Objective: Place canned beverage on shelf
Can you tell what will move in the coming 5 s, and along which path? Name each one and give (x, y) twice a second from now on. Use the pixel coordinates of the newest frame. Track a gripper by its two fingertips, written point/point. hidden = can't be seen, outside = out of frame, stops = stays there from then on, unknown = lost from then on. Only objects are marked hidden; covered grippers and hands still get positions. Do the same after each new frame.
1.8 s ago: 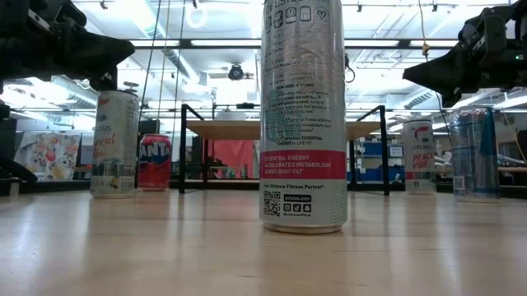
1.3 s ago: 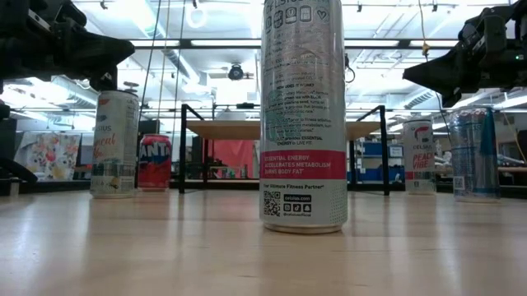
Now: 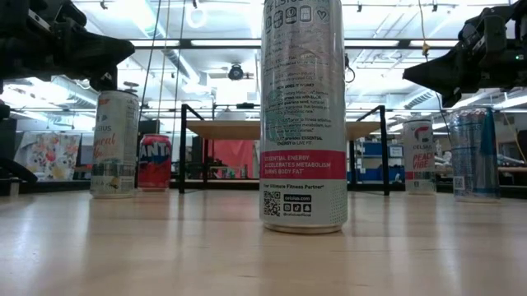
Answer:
robot's left gripper: (133, 50)/(131, 47) (133, 50)/(131, 47) (133, 50)/(131, 47) (133, 50)/(131, 47) (133, 50)/(131, 47) (133, 50)/(131, 47) (134, 50)/(131, 48) (133, 39)/(131, 37) (138, 50)/(136, 48) (137, 41)/(135, 39) (136, 39)/(134, 37)

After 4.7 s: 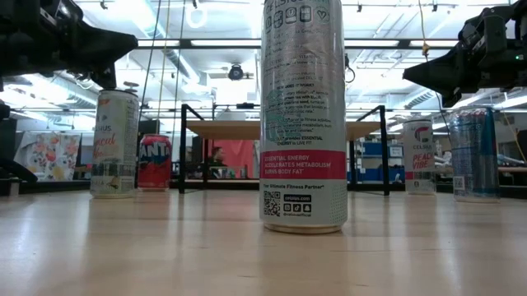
robot's left gripper: (137, 43)/(135, 41) (135, 34)/(135, 34) (146, 43)/(145, 42) (154, 52)/(152, 45) (157, 63)/(155, 54) (156, 41)/(154, 32) (161, 49)/(156, 37) (161, 60)/(156, 42) (164, 38)/(158, 20) (164, 44)/(159, 26) (160, 71)/(155, 54)
robot's right gripper: (403, 75)/(402, 78) (403, 75)/(402, 78) (403, 75)/(402, 77) (403, 70)/(402, 72) (423, 10)/(419, 15) (419, 13)/(416, 18) (412, 29)/(411, 34) (412, 30)/(410, 35) (412, 28)/(410, 35) (411, 31)/(409, 40) (409, 34)/(408, 43)

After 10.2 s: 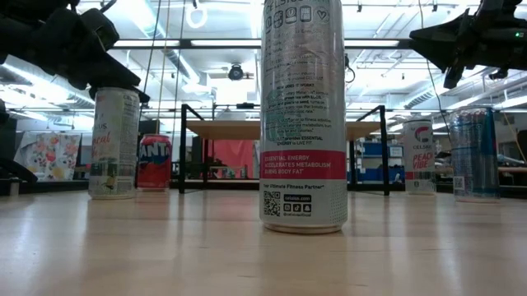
white Celsius Tropical Vibe can: (114, 143) (114, 143) (114, 143) (114, 143) (115, 143) (118, 144) (118, 144) (128, 136) (130, 132) (145, 115) (173, 77)
robot's left gripper: (148, 99)/(138, 82) (148, 99)/(138, 78) (147, 100)/(137, 80) (138, 115)/(128, 98) (136, 118)/(127, 100) (138, 121)/(132, 108) (141, 119)/(135, 104) (148, 108)/(143, 93) (150, 106)/(146, 91) (162, 86)/(161, 71) (186, 54)/(188, 37)

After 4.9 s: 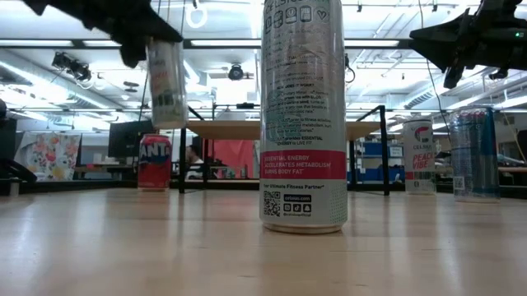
white Celsius Tropical Vibe can: (167, 80) (194, 67) (211, 72) (221, 78) (222, 87) (222, 96) (224, 98) (226, 99) stops
robot's left gripper: (181, 56)/(183, 39) (205, 50)/(210, 33) (222, 57)/(230, 43) (226, 67)/(235, 56) (229, 78)/(239, 68) (225, 82)/(235, 73) (230, 89)/(240, 80) (230, 90)/(241, 79) (232, 89)/(243, 78) (234, 83)/(246, 72) (238, 53)/(249, 39)

